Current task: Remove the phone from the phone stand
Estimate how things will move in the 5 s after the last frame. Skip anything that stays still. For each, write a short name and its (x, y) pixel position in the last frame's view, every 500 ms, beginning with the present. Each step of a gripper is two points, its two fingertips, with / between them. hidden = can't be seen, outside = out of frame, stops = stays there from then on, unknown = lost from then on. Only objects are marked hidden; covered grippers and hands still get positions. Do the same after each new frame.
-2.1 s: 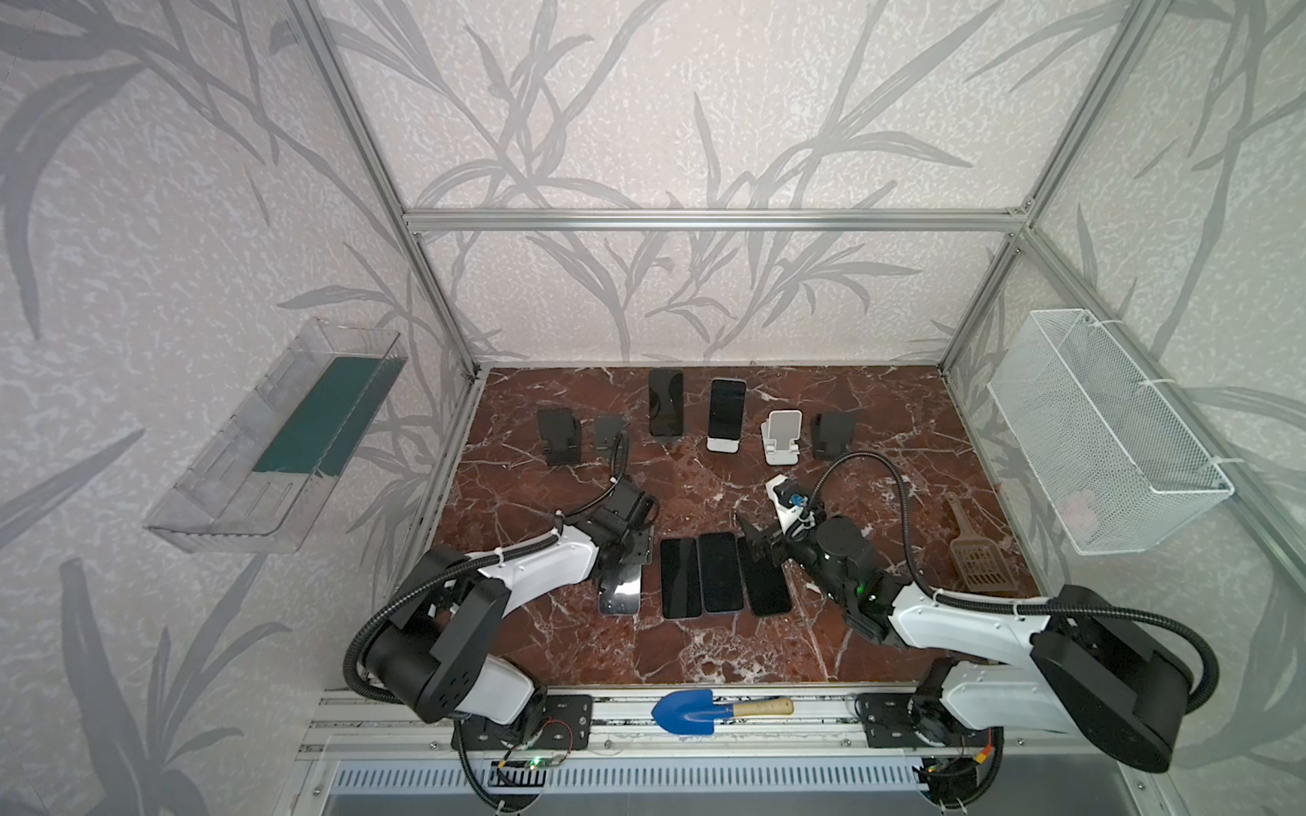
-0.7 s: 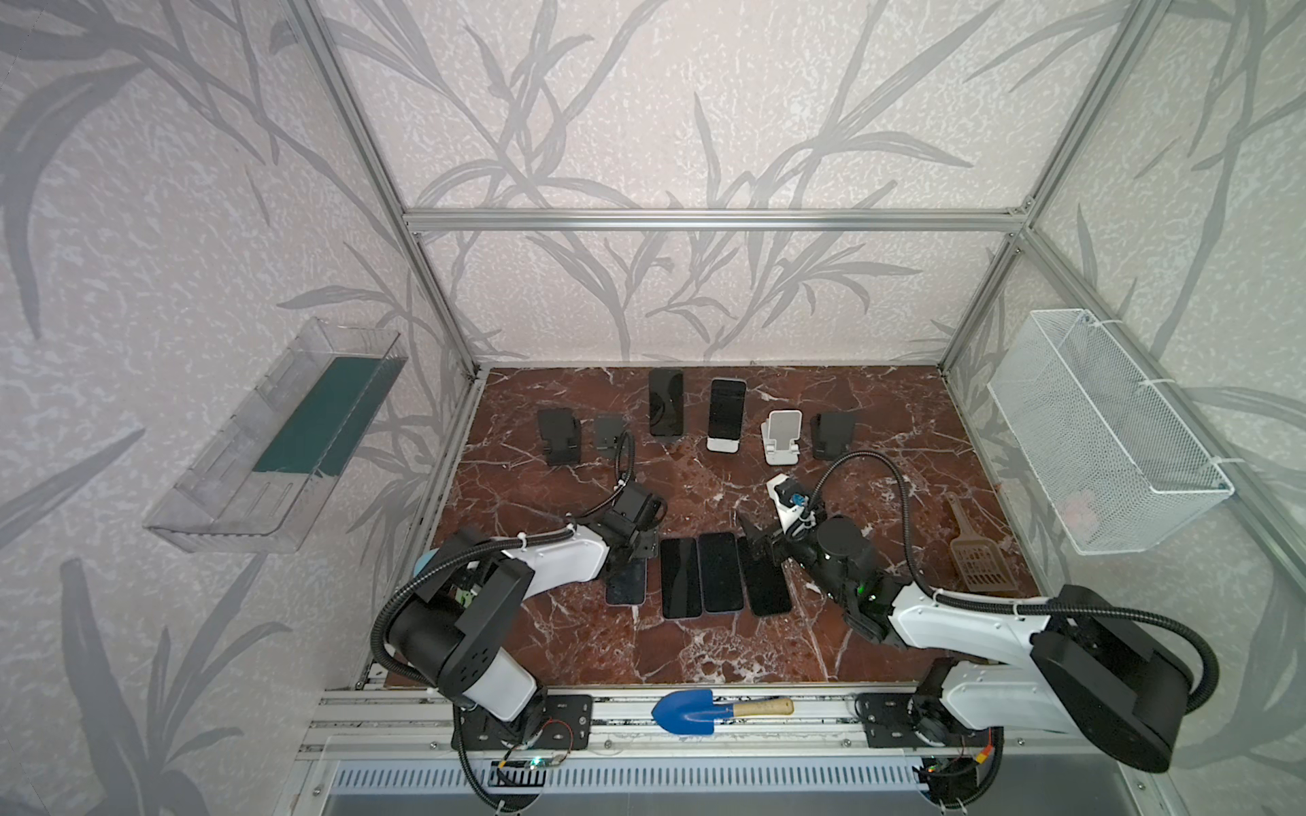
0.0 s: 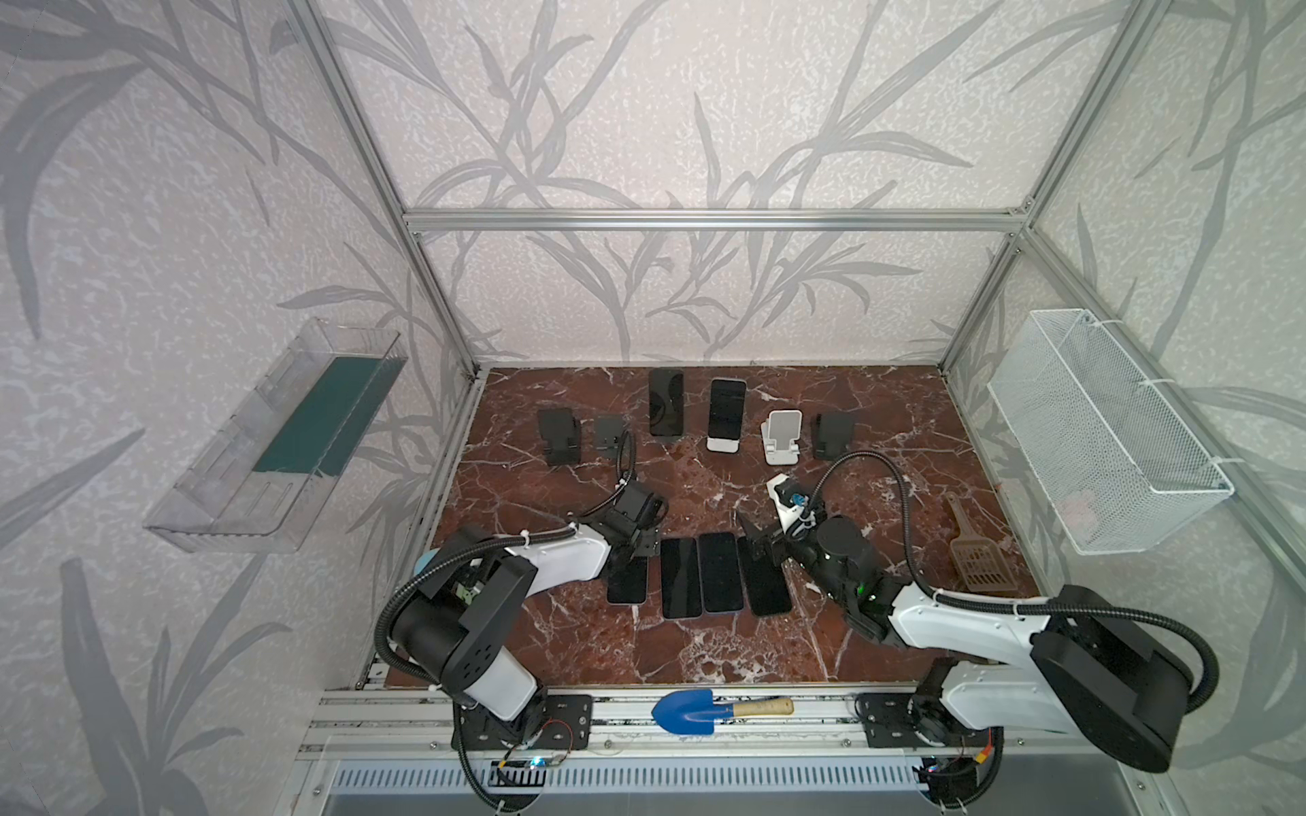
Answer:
robot's left gripper: (617, 530)/(652, 530) (616, 530)/(652, 530) (617, 529)/(653, 529) (618, 528)/(654, 528) (622, 524)/(659, 525) (625, 525)/(658, 526) (625, 531)/(658, 531) (625, 535)/(659, 533) (598, 551)/(632, 548) (579, 573)/(590, 568) (599, 572)/(610, 567)

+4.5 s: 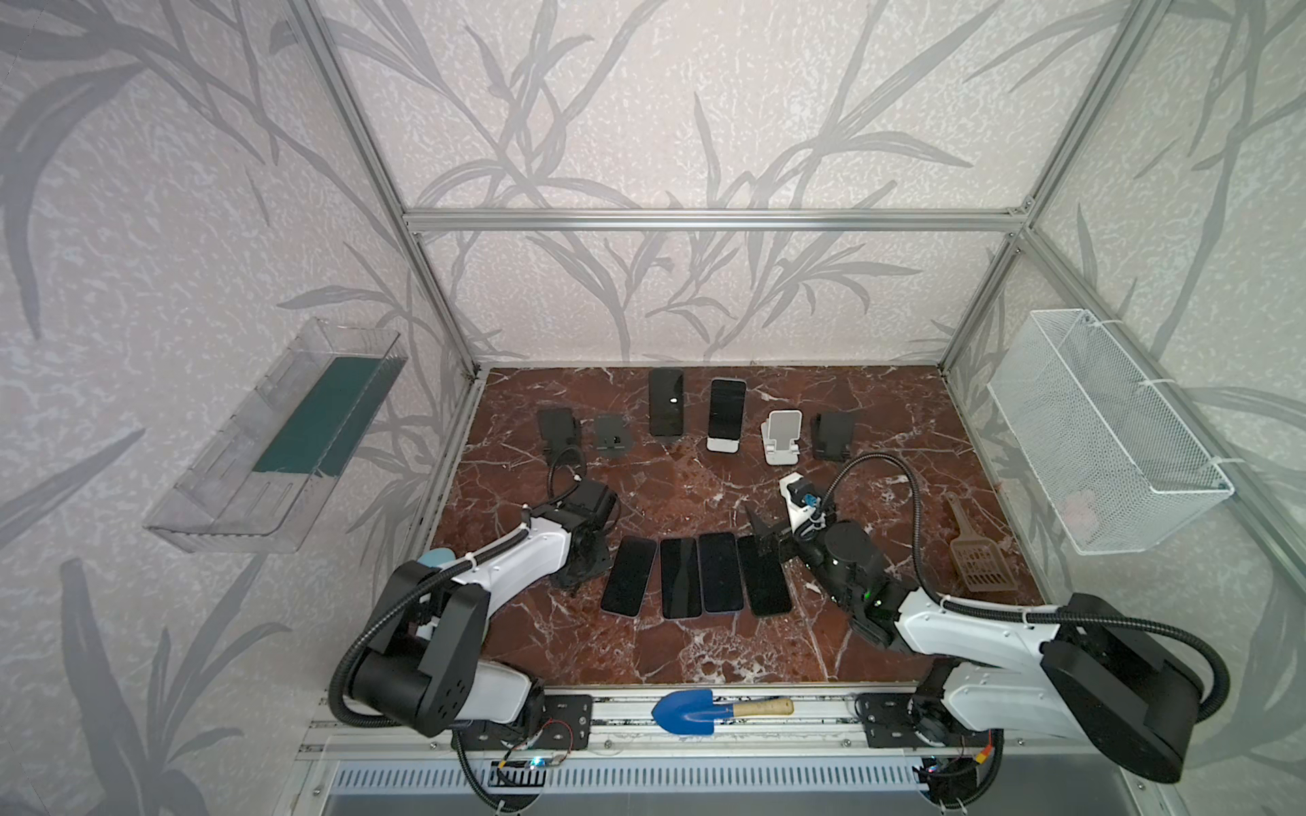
robot's left gripper: (579, 573)/(590, 568) (599, 572)/(610, 567) (617, 572)/(628, 567) (609, 561)/(629, 554) (608, 426)/(659, 423) (623, 380)/(671, 378) (632, 359)/(677, 357) (641, 359)/(684, 358) stops

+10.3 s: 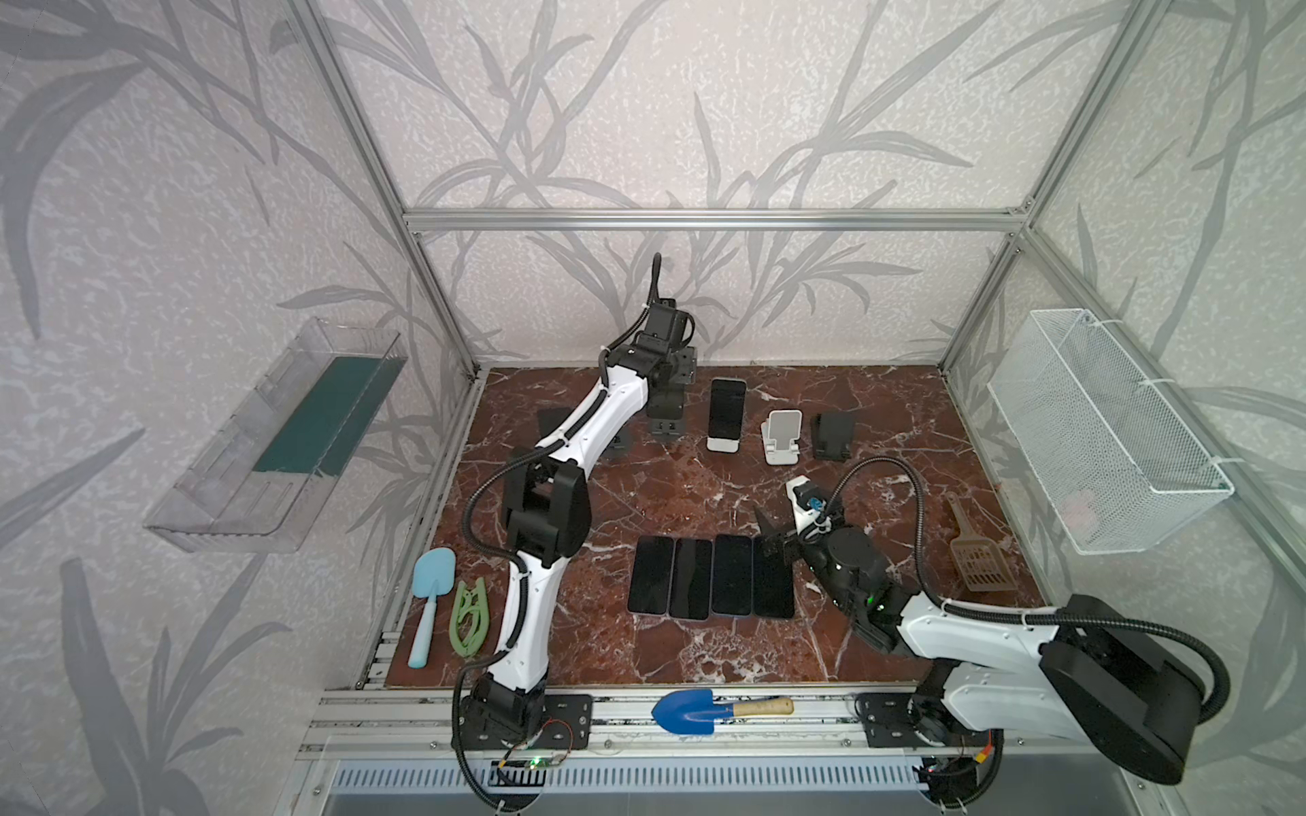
black smartphone: (665, 386) (663, 394) (655, 411) (642, 444) (627, 479) (619, 508) (610, 537) (608, 548) stops
robot's left gripper: (656, 359)/(689, 361) (653, 363)/(687, 366) (646, 374)/(682, 378) (633, 412)/(669, 417) (614, 451)/(650, 454) (599, 488)/(634, 491) (598, 512)/(633, 513) (597, 524)/(631, 525) stops

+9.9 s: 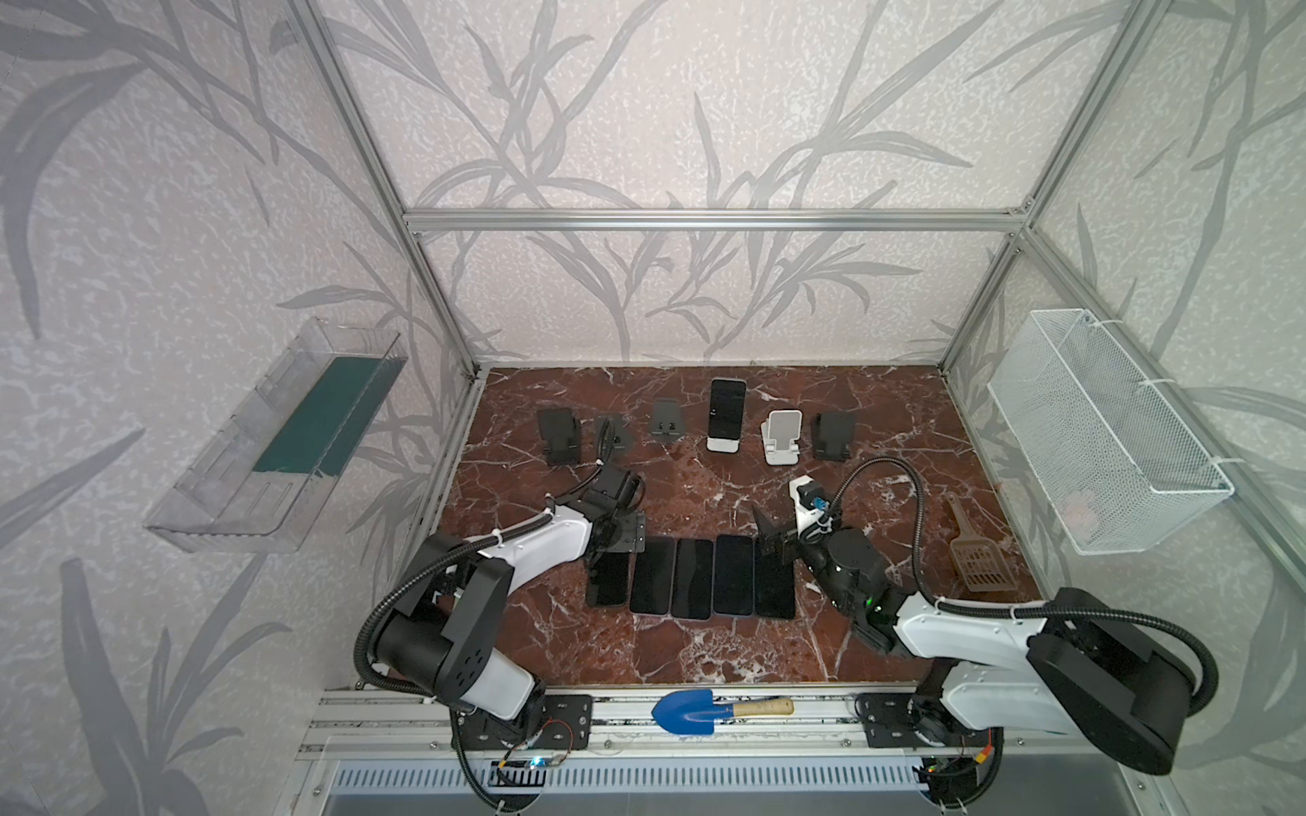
robot's left gripper: (593, 533)/(636, 533) (592, 527)/(637, 528) (606, 434)/(658, 439) (630, 399)/(680, 407) (618, 465)/(665, 475) (635, 474)/(679, 485) stops
robot's right gripper: (755, 506)/(801, 486) (755, 505)/(802, 485) (765, 497)/(813, 480) (772, 414)/(822, 406) (699, 402)/(745, 393) (697, 390)/(742, 387) (697, 379)/(741, 378) (706, 383)/(745, 382) stops

